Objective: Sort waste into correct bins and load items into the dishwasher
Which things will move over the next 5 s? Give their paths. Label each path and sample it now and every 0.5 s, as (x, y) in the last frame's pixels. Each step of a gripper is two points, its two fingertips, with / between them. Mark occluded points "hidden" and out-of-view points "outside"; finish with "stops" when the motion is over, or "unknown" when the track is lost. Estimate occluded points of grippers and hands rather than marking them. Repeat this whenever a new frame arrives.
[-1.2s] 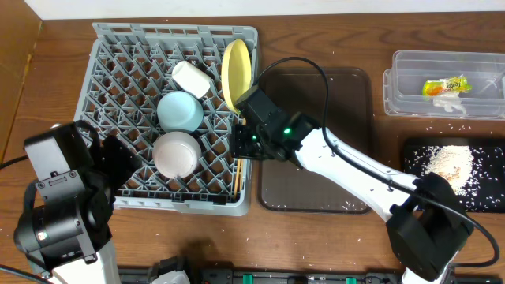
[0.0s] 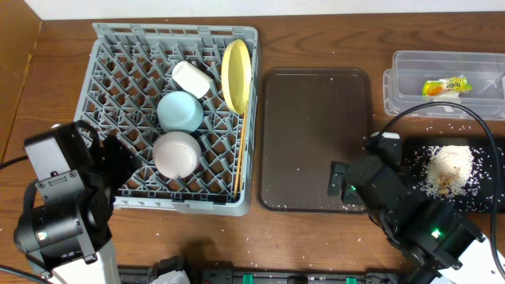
left gripper: (97, 142)/(126, 174) (97, 142)/(126, 174) (97, 142)/(126, 174) (97, 142)/(126, 174) (97, 142)/(126, 174) (97, 142)/(126, 174) (97, 142)/(126, 174) (97, 142)/(126, 174) (108, 145)/(146, 163) (146, 157)/(187, 160) (156, 161)/(198, 159)
right gripper: (347, 185)/(369, 166) (351, 192)/(379, 170) (339, 170)/(377, 162) (372, 167)/(414, 164) (391, 162)/(439, 159) (397, 162)/(446, 160) (401, 163)/(451, 160) stops

